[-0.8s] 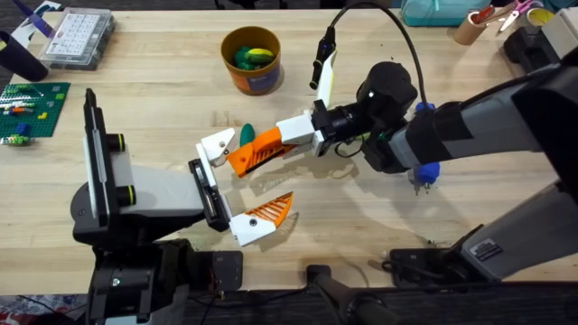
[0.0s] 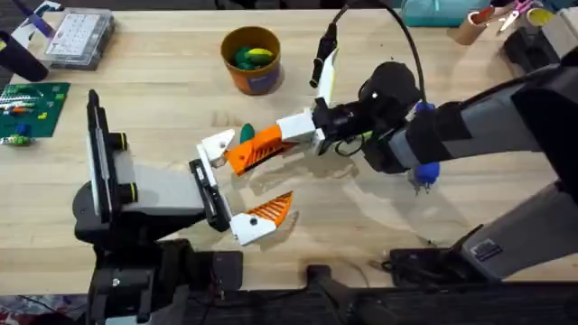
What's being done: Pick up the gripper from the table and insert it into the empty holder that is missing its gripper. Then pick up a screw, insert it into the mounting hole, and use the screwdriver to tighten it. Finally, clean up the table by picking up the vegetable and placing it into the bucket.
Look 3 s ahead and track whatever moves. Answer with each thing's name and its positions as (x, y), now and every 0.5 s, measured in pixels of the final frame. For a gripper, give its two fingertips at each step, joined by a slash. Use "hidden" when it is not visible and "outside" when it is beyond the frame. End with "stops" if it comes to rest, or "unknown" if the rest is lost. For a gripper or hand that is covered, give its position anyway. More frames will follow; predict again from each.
orange ribbed gripper finger: (257, 154) (256, 151) (254, 148) (246, 145) (238, 143) (242, 143) (245, 144)
left gripper: (293, 191)/(234, 130) (292, 191)/(234, 130) (292, 190)/(233, 130) (290, 185)/(253, 133) (289, 180)/(275, 135) (291, 185)/(279, 134) (292, 188)/(283, 134)
right gripper: (226, 156)/(233, 165) (225, 152)/(232, 161) (226, 149)/(232, 158) (222, 147)/(228, 154) (219, 143)/(225, 152) (226, 133)/(230, 151) (231, 125)/(235, 151)

